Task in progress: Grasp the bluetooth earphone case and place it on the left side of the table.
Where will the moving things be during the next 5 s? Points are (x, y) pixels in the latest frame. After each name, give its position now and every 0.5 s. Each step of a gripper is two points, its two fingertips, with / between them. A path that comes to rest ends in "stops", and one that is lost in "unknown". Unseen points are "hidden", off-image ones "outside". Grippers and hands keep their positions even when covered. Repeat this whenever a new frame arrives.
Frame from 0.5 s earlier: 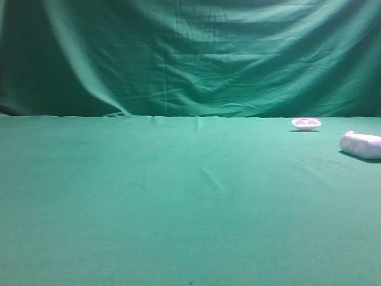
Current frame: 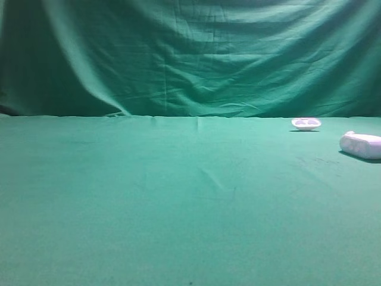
white earphone case: (364, 146) (364, 146) (364, 146) (364, 146) (364, 146) (364, 146) (364, 146) (358, 138) (248, 61) (113, 73) (21, 130)
black robot gripper: outside outside outside outside outside (342, 107)/(380, 106) (341, 138)/(380, 137) (342, 143)/(380, 142) (233, 61)/(269, 68) (95, 74)/(133, 80) (0, 129)/(48, 134)

